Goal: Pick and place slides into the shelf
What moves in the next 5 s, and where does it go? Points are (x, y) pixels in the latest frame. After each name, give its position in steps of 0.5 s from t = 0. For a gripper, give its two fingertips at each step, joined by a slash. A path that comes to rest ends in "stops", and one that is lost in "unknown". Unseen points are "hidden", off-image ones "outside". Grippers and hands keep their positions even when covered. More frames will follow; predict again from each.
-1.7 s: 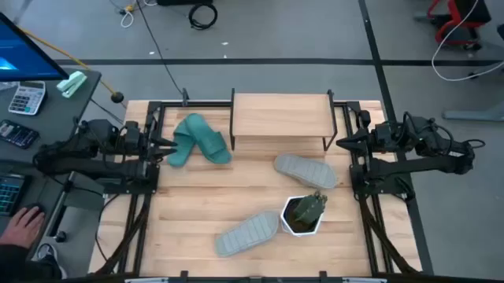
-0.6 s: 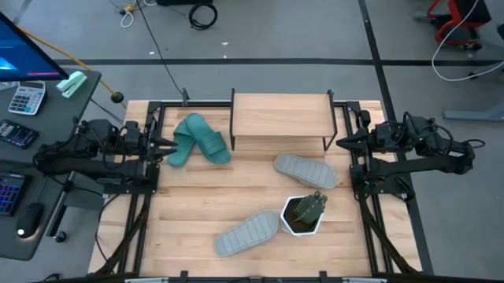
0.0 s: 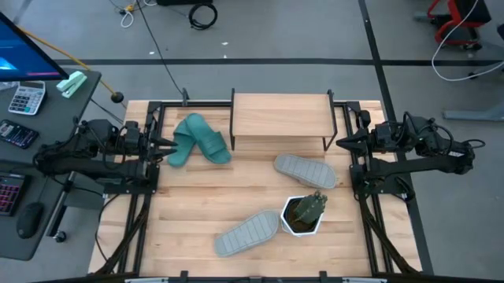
robot's left gripper: (179, 146)/(178, 151) (179, 146)/(178, 151) (179, 146)/(178, 151) (179, 146)/(178, 151) (179, 145)/(178, 151) (179, 146)/(178, 151) (176, 141)/(174, 145) (176, 134)/(175, 137) (186, 138)/(185, 139) (191, 136)/(190, 138) (191, 136)/(191, 139)
robot's right gripper: (336, 144)/(335, 142) (336, 144)/(335, 142) (336, 144)/(335, 142) (336, 144)/(335, 142) (335, 144)/(335, 142) (335, 145)/(334, 143) (340, 131)/(339, 130) (348, 116)/(348, 115) (344, 133)/(344, 132) (359, 155)/(360, 155) (343, 173)/(345, 172)

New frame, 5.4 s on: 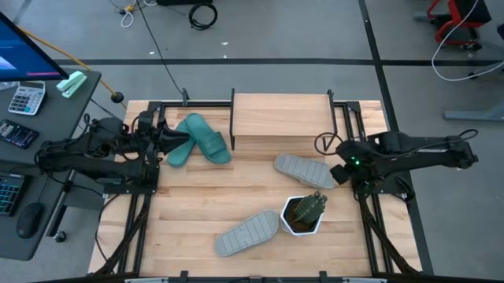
robot's right gripper: (332, 178)/(341, 172) (325, 183)/(334, 174) (334, 195)/(332, 178) (331, 184)/(336, 170) (335, 170)/(342, 158) (331, 165)/(338, 158) (328, 166)/(336, 161) (329, 170)/(335, 163) (328, 170)/(335, 164) (326, 178)/(333, 172) (319, 182)/(323, 178)

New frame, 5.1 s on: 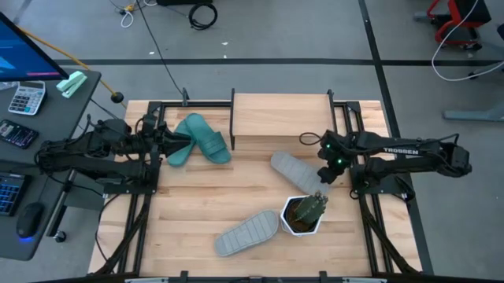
grey slide sandal: (301, 174) (299, 163) (298, 152) (288, 136) (273, 116) (257, 96) (260, 86) (267, 78) (270, 75) (270, 76) (256, 93)
robot's left gripper: (192, 140)/(192, 143) (192, 140)/(192, 143) (192, 140)/(192, 143) (192, 139)/(192, 142) (192, 120)/(191, 124) (211, 102)/(213, 108) (219, 87)/(221, 97) (244, 86)/(246, 99) (242, 80)/(246, 94) (242, 76)/(245, 92) (239, 72)/(242, 89)
robot's right gripper: (321, 182)/(322, 181) (315, 174)/(316, 173) (326, 171)/(326, 170) (313, 131)/(313, 130) (295, 120)/(295, 118) (283, 113)/(283, 111) (286, 104)/(286, 103) (290, 97)/(290, 95) (301, 89)/(302, 88) (295, 94)/(295, 93) (285, 106)/(285, 105)

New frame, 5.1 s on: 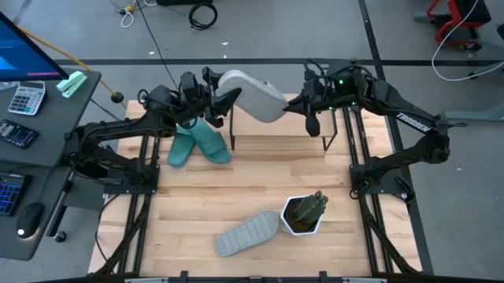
grey slide sandal: (253, 96) (252, 90) (252, 90) (266, 82) (281, 75) (300, 85) (309, 103) (313, 116) (314, 122) (313, 116) (313, 116)
robot's left gripper: (239, 72)/(242, 89) (240, 79)/(241, 84) (240, 78)/(241, 83) (242, 78)/(244, 82) (279, 73)/(281, 78) (306, 95)/(306, 99) (312, 111)/(312, 114) (317, 131)/(316, 134) (317, 138)/(316, 140) (316, 128)/(314, 130) (315, 127)/(314, 129)
robot's right gripper: (283, 108)/(283, 106) (281, 106)/(281, 104) (286, 109)/(286, 100) (320, 108)/(321, 94) (336, 104)/(337, 92) (344, 105)/(344, 93) (345, 107)/(345, 95) (345, 109)/(345, 97) (345, 110)/(345, 98) (345, 110)/(344, 99) (341, 110)/(340, 99)

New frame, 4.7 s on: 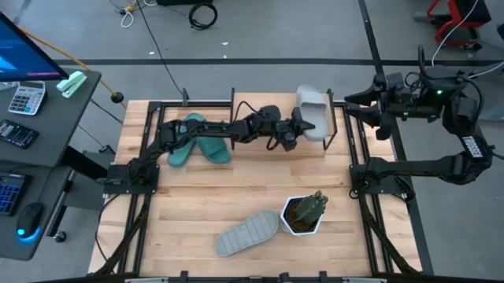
grey slide sandal: (312, 113) (314, 118) (317, 127) (319, 122) (319, 123) (318, 124) stops
robot's left gripper: (315, 126)/(313, 128) (317, 133)/(316, 135) (319, 139)/(318, 141) (322, 135)/(321, 137) (322, 136)/(321, 138) (321, 137)/(320, 139) (319, 134)/(318, 136) (320, 134)/(318, 139) (320, 135)/(317, 145) stops

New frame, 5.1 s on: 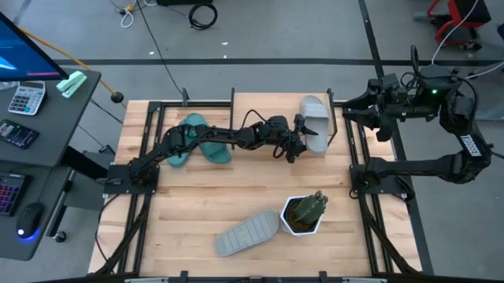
robot's left gripper: (318, 134)/(314, 146) (318, 133)/(314, 146) (319, 137)/(314, 148) (319, 139)/(314, 150) (323, 150)/(318, 159) (319, 146)/(315, 156) (304, 138)/(301, 151) (261, 155)/(261, 165) (234, 182)/(234, 191) (233, 202)/(235, 210) (237, 214)/(239, 220)
robot's right gripper: (341, 114)/(340, 105) (341, 117)/(340, 108) (341, 117)/(340, 108) (341, 117)/(340, 108) (341, 119)/(340, 110) (344, 119)/(342, 110) (347, 120)/(344, 111) (351, 122)/(348, 111) (354, 123)/(351, 113) (354, 129)/(350, 118) (354, 129)/(350, 118)

